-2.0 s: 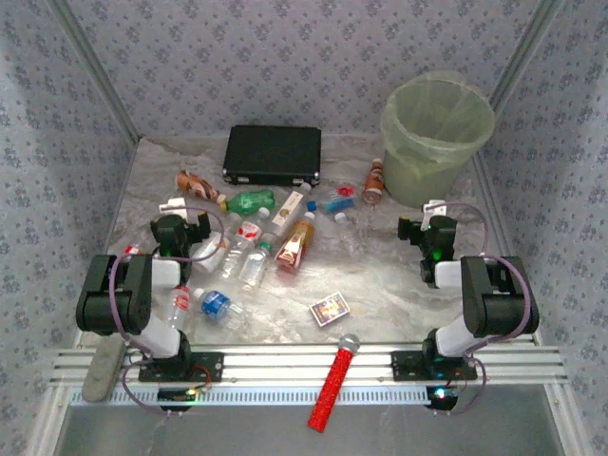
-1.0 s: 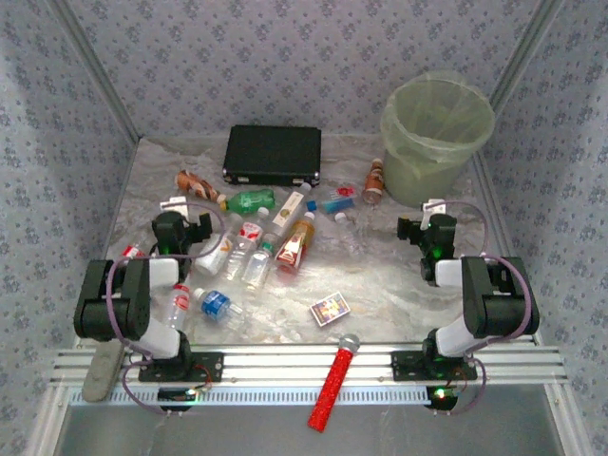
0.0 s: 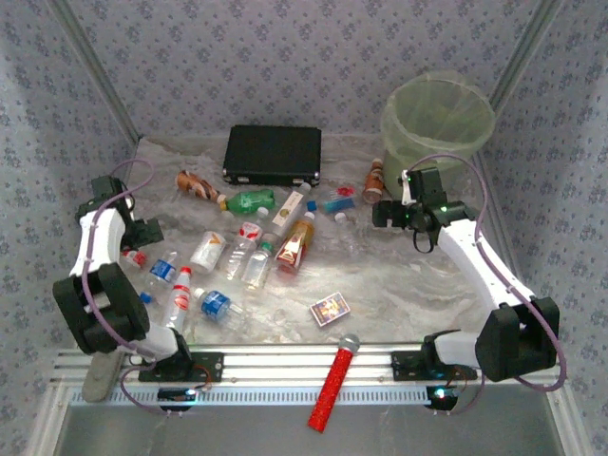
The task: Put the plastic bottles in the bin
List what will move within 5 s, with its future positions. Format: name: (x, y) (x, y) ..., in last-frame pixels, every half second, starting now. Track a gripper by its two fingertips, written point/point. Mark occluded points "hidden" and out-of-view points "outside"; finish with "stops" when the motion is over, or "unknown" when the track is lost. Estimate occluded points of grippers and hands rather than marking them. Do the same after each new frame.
red-label bottle with yellow cap: (134, 256) (138, 253) (143, 250) (167, 228) (197, 201) (244, 190) (292, 193) (307, 185) (323, 179) (401, 124) (448, 100)
robot's left gripper: (117, 252)/(153, 240) (116, 253)/(151, 245) (126, 253)/(152, 247) (132, 253)/(154, 247) (141, 202)/(161, 196) (259, 188)/(270, 190) (305, 187)/(310, 193) (314, 184)/(319, 190) (314, 178)/(324, 190) (276, 184)/(296, 193) (202, 205)/(232, 197)
robot's right gripper: (380, 214)/(414, 214) (389, 217)/(423, 219) (391, 216)/(426, 219) (392, 210)/(427, 214) (373, 200)/(402, 202) (332, 177)/(351, 175) (307, 170)/(322, 167) (297, 171)/(310, 169) (309, 165)/(319, 164) (399, 99)/(417, 101) (447, 77)/(468, 82)

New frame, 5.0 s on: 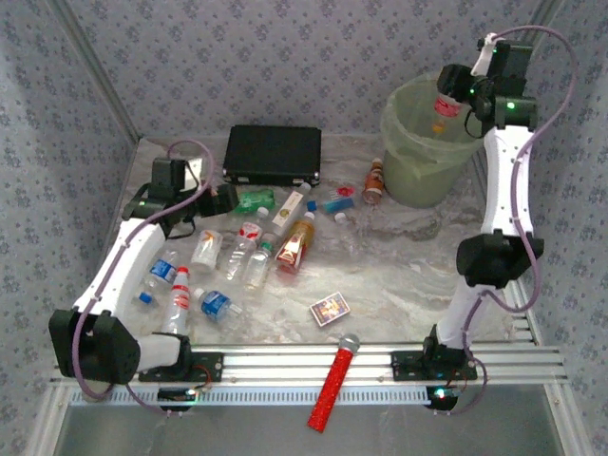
red-label bottle with yellow cap: (448, 100) (443, 130) hidden hidden hidden hidden hidden hidden hidden hidden hidden
wide white-label bottle: (209, 242) (205, 242) (204, 242) (205, 242) (208, 242) (208, 243) (219, 233) (245, 208) (271, 183) (291, 183) (304, 180)
robot's left gripper: (203, 204)/(234, 197) (165, 225)/(196, 211) (166, 216)/(195, 200) (169, 213)/(196, 194) (185, 231)/(217, 222) (192, 260)/(220, 252) (198, 259)/(220, 253) (197, 231)/(217, 225) (263, 205)/(279, 203) (291, 202)/(303, 201) (297, 200)/(309, 200)
robot's right gripper: (447, 76)/(468, 82) (433, 119)/(453, 122) (422, 142)/(445, 144) (422, 129)/(453, 130) (425, 111)/(465, 111) (402, 149)/(439, 149) (402, 161)/(438, 162) (379, 158)/(410, 156) (321, 164)/(343, 166) (297, 168)/(313, 170) (295, 163)/(306, 166)

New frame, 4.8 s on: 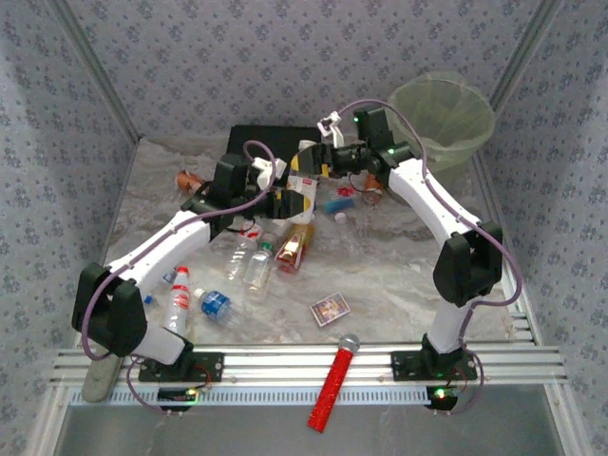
wide white-label bottle: (303, 183) (305, 176) (364, 122) (408, 117) (453, 112) (448, 135) hidden hidden hidden hidden hidden
robot's left gripper: (296, 204)/(308, 204) (295, 195)/(312, 197) (217, 201)/(246, 198) (177, 230)/(208, 220) (184, 228)/(213, 217) (195, 227)/(218, 211) (192, 226)/(214, 207) (175, 233)/(204, 215) (148, 252)/(184, 242) (153, 266)/(187, 255) (157, 267)/(188, 256)
robot's right gripper: (293, 165)/(306, 169) (299, 158)/(309, 160) (360, 105)/(376, 106) (445, 55)/(470, 59) (449, 96)/(471, 97) (439, 130)/(459, 131) (433, 132)/(462, 133) (432, 120)/(467, 122) (433, 105)/(474, 105) (430, 100)/(471, 100) (430, 97)/(472, 97)

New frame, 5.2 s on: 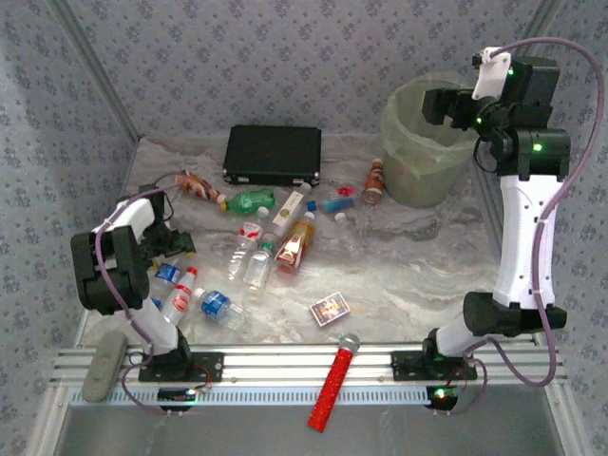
blue-label bottle with blue cap: (165, 278) (165, 278) (165, 279) (166, 277) (166, 262) (178, 237) (249, 200) (281, 183) (291, 178) (308, 166) (375, 126)
blue-label bottle with white cap: (221, 309) (221, 309) (221, 309) (223, 308) (232, 302) (235, 300) (229, 304) stops
clear bottle with red cap: (177, 302) (177, 302) (177, 302) (184, 304) (202, 303) (207, 302) (202, 303) stops
robot's left gripper: (160, 267)/(188, 256) (165, 258)/(186, 249) (152, 261)/(185, 246) (152, 282)/(182, 264) (158, 269)/(175, 258) (171, 240)/(185, 228) (245, 194)/(253, 182) (278, 176)/(282, 162) (287, 174)/(290, 161) (276, 176)/(284, 151) (234, 196)/(257, 175)
robot's right gripper: (432, 97)/(475, 97) (434, 99)/(477, 98) (434, 103)/(477, 102) (432, 102)/(475, 101) (430, 102)/(473, 101) (388, 140)/(422, 135) (313, 186)/(335, 175) (280, 198)/(298, 189) (282, 189)/(294, 186) (293, 183)/(305, 180) (355, 143)/(374, 138)

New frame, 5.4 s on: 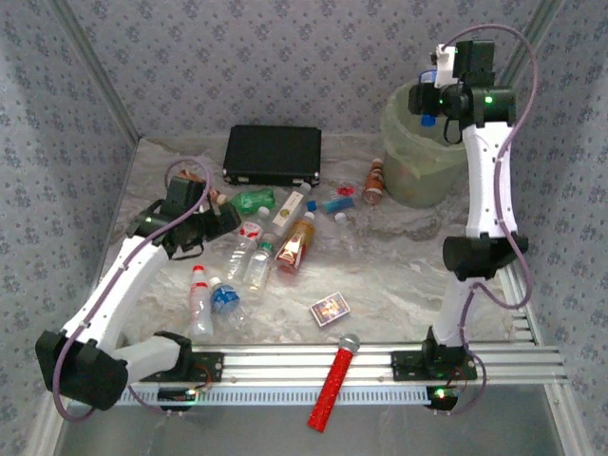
blue-label bottle with blue cap: (429, 94) (441, 116) hidden hidden hidden hidden hidden hidden hidden hidden hidden
blue-label bottle with white cap: (228, 304) (228, 304) (228, 304) (228, 304) (228, 304) (228, 304) (233, 299) (250, 270) (274, 227) (298, 183) (319, 162)
clear bottle with red cap: (200, 304) (200, 304) (200, 304) (200, 304) (200, 304) (200, 304) (204, 304) (209, 303) (214, 301) (218, 300) (219, 299)
clear red-label bottle with white cap: (244, 244) (244, 244) (244, 244) (244, 244) (244, 244) (244, 244) (242, 241) (244, 235) (248, 226) (252, 218) (253, 217)
small clear bottle with green neck: (258, 264) (258, 264) (258, 264) (258, 264) (258, 264) (259, 264) (261, 263) (264, 264) (267, 267) (269, 270) (270, 271)
robot's left gripper: (201, 235)/(233, 220) (186, 274)/(218, 258) (187, 291)/(218, 275) (194, 298)/(225, 281) (200, 303)/(230, 287) (216, 307)/(243, 291) (230, 310)/(254, 296) (238, 301)/(257, 291) (244, 250)/(262, 242) (294, 188)/(305, 190) (313, 175)/(319, 181)
robot's right gripper: (416, 99)/(438, 98) (429, 123)/(448, 124) (416, 152)/(432, 152) (410, 152)/(435, 153) (427, 127)/(458, 131) (443, 99)/(480, 104) (438, 99)/(477, 102) (427, 109)/(465, 110) (396, 132)/(428, 128) (342, 164)/(363, 156) (314, 164)/(332, 159)

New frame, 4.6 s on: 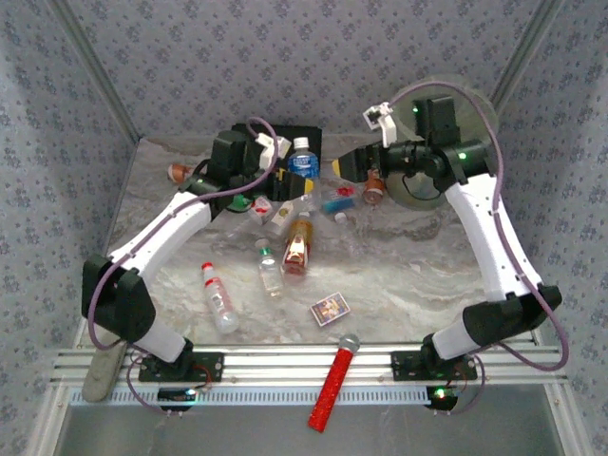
blue-label bottle with white cap: (303, 175) (323, 159) (344, 143) (364, 127) (399, 130) (433, 133) (453, 138) (450, 145) hidden hidden hidden
clear bottle with red cap: (219, 299) (219, 299) (219, 299) (219, 299) (219, 299) (219, 299) (219, 299) (219, 298) (218, 294) (217, 290) (218, 284)
robot's left gripper: (301, 182)/(310, 185) (315, 176)/(321, 183) (315, 174)/(324, 183) (278, 188)/(303, 195) (228, 242)/(262, 237) (212, 273)/(247, 265) (212, 283)/(247, 276) (212, 297)/(247, 288) (216, 306)/(250, 295) (211, 309)/(244, 293) (204, 305)/(225, 277)
robot's right gripper: (335, 166)/(355, 159) (311, 163)/(329, 159) (309, 158)/(321, 156) (355, 115)/(372, 113) (442, 81)/(466, 82) (450, 104)/(473, 103) (443, 135)/(463, 135) (439, 140)/(468, 141) (440, 119)/(475, 122) (431, 98)/(468, 99) (425, 102)/(461, 102)

